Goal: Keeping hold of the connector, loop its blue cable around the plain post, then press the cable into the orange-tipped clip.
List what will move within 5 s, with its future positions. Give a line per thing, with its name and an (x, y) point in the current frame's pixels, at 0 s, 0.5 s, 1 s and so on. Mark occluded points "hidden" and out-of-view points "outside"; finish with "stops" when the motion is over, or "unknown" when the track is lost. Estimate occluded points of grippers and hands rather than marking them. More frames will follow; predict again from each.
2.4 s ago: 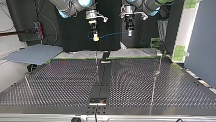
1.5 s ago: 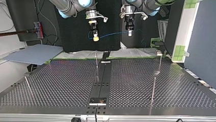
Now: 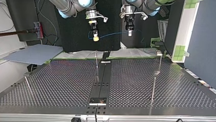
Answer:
blue cable with connector: (117, 33) (117, 33) (117, 33) (117, 33) (117, 33) (118, 31) (118, 30) (118, 30) (119, 31) (120, 37) (121, 44)
robot's left gripper: (130, 35) (130, 35) (130, 35) (130, 35) (130, 35) (131, 32) (131, 32) (131, 32) (130, 32) (133, 35) (137, 42)
robot's right gripper: (96, 39) (96, 39) (96, 39) (96, 39) (96, 39) (98, 36) (98, 36) (98, 36) (100, 36) (99, 46) (99, 56)

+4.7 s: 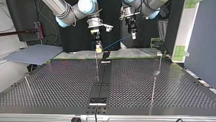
blue cable with connector: (121, 40) (121, 48) (126, 54) (136, 59) (142, 72) (144, 83) (146, 85) (146, 86) (147, 87) (146, 87) (143, 86)
robot's left gripper: (134, 38) (139, 45) (147, 53) (163, 62) (176, 77) (181, 94) (185, 101) (192, 103) (188, 99) (179, 95) (171, 88)
robot's right gripper: (100, 50) (96, 61) (89, 64) (96, 64) (95, 73) (95, 79) (98, 79) (99, 79) (97, 80) (96, 78) (101, 74)

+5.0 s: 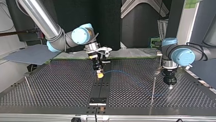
blue cable with connector: (143, 86) (142, 85) (141, 85) (140, 83) (138, 81) (138, 78) (138, 75) (139, 72) (138, 69) (137, 67) (137, 66)
robot's left gripper: (171, 88) (160, 81) (161, 81) (159, 80) (159, 80) (159, 81) (159, 81) (159, 80) (159, 80) (159, 78) (158, 75)
robot's right gripper: (101, 74) (105, 68) (106, 60) (107, 53) (107, 47) (101, 39) (93, 30) (89, 37) (87, 39) (84, 39) (83, 41)

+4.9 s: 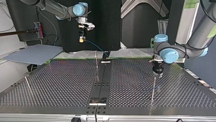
robot's left gripper: (158, 75) (161, 74) (164, 73) (170, 74) (166, 71) (166, 70) (168, 71) (186, 80) (190, 87) (173, 89) (158, 82)

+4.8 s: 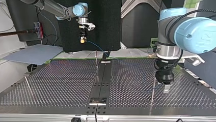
robot's left gripper: (165, 88) (158, 75) (159, 69) (161, 66) (167, 65) (166, 65) (159, 69) (141, 71) (123, 71) (128, 77) (133, 79)

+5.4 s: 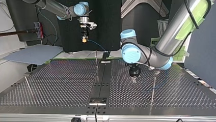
robot's left gripper: (136, 79) (140, 79) (142, 80) (146, 79) (145, 77) (141, 72) (138, 67) (136, 65) (134, 65) (130, 63) (125, 58)

